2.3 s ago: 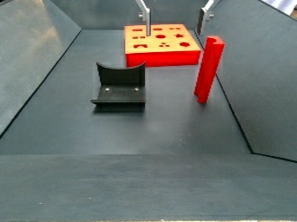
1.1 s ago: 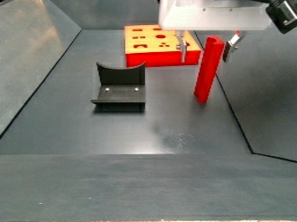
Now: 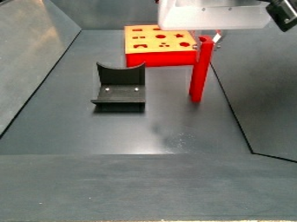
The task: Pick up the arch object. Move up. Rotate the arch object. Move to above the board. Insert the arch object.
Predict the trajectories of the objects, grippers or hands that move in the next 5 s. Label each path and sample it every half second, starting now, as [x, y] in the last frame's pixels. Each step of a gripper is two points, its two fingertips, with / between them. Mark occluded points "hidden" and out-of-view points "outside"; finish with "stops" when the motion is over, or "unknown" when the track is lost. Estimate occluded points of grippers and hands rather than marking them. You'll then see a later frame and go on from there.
red arch peg: [200, 69] [205, 56] [195, 34] [192, 24] [188, 45] [184, 63] stops
gripper: [194, 60]/[211, 60] [198, 46]/[216, 45] [188, 19]/[206, 19] [186, 1]/[205, 1] [181, 35]/[198, 34] [171, 55]/[200, 55] [169, 36]/[207, 37] [172, 19]/[213, 22] [173, 17]/[213, 25] [177, 16]/[210, 27] [182, 15]/[204, 28]

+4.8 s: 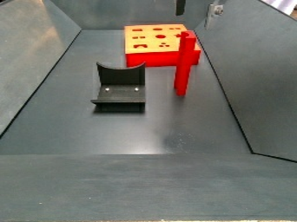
red arch peg: [184, 63] [184, 63] [184, 63] [185, 63] [187, 59] [195, 42] [200, 22] [186, 12] [175, 4] hidden hidden
gripper: [180, 15]/[207, 28] [186, 15]/[200, 29] [189, 18]/[198, 33] [185, 41]/[192, 58] [188, 47]/[191, 55] [199, 23]/[205, 30] outside outside outside outside outside

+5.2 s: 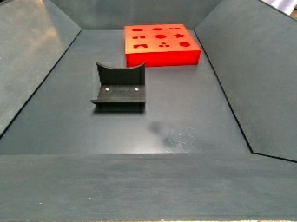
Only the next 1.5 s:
gripper: outside outside outside [133, 0]/[147, 1]

